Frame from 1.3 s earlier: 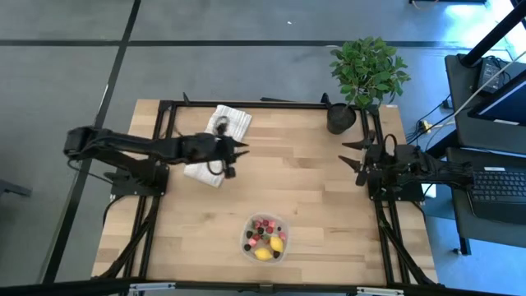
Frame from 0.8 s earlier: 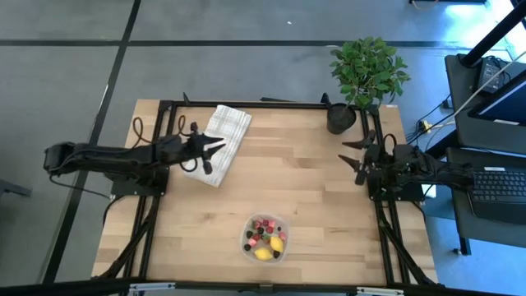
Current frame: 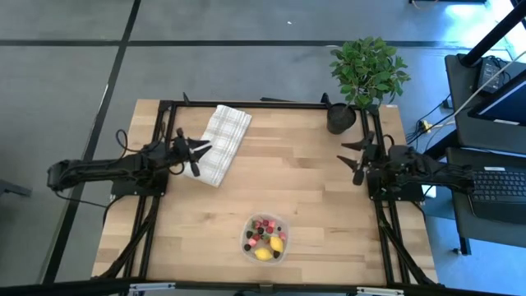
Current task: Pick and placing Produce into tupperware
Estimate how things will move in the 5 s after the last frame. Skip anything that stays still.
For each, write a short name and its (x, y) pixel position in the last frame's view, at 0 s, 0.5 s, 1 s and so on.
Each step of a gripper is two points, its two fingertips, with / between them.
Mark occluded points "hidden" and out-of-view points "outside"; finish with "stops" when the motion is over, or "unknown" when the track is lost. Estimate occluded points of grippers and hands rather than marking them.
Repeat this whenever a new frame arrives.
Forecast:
robot's left gripper: (210, 142)/(212, 146) (203, 137)/(206, 141) stops
robot's right gripper: (337, 156)/(341, 145) (334, 159)/(337, 148) (331, 162)/(333, 151) (331, 165)/(332, 153) (333, 167)/(333, 155) (333, 166)/(334, 154) (333, 168)/(333, 155) (330, 172)/(330, 159) stops

